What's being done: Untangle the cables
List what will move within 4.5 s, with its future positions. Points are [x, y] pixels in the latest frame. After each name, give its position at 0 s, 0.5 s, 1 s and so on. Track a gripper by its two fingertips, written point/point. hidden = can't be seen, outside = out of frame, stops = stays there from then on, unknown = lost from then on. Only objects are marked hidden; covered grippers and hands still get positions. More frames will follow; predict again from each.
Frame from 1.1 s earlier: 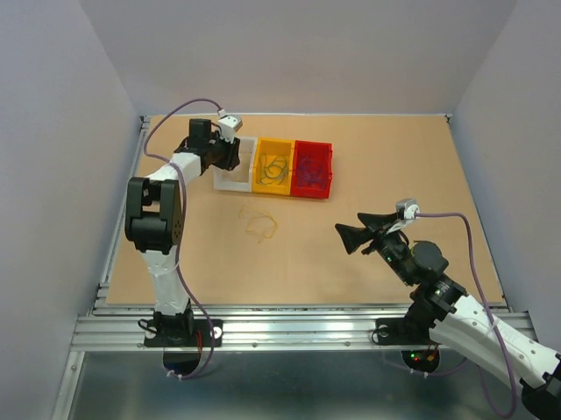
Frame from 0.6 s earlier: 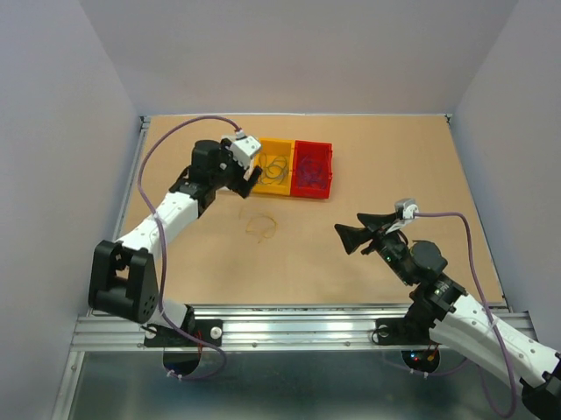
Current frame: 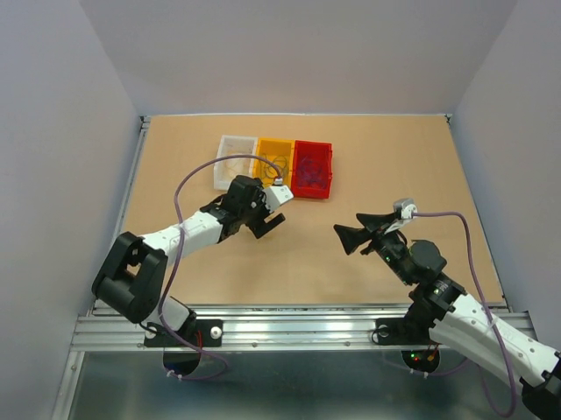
thin yellow cable: hidden hidden [272, 232] [259, 211] [245, 190] [232, 170] [231, 169] [230, 168] stops
robot's left gripper: [254, 200]/[268, 224] [256, 208]/[268, 230] [265, 224]/[265, 224] [254, 196]/[254, 196] [239, 142]/[239, 142] [233, 158]/[233, 158] [225, 156]/[235, 160] [223, 143]/[236, 148] [218, 153]/[236, 161] [186, 178]/[217, 190]
robot's right gripper: [334, 224]/[354, 214] [337, 223]/[357, 213] [338, 222]/[357, 212] [337, 222]/[357, 212] [336, 223]/[356, 213] [337, 222]/[357, 212] [337, 223]/[357, 213] [336, 223]/[356, 213] [338, 221]/[360, 211] [343, 217]/[366, 207]

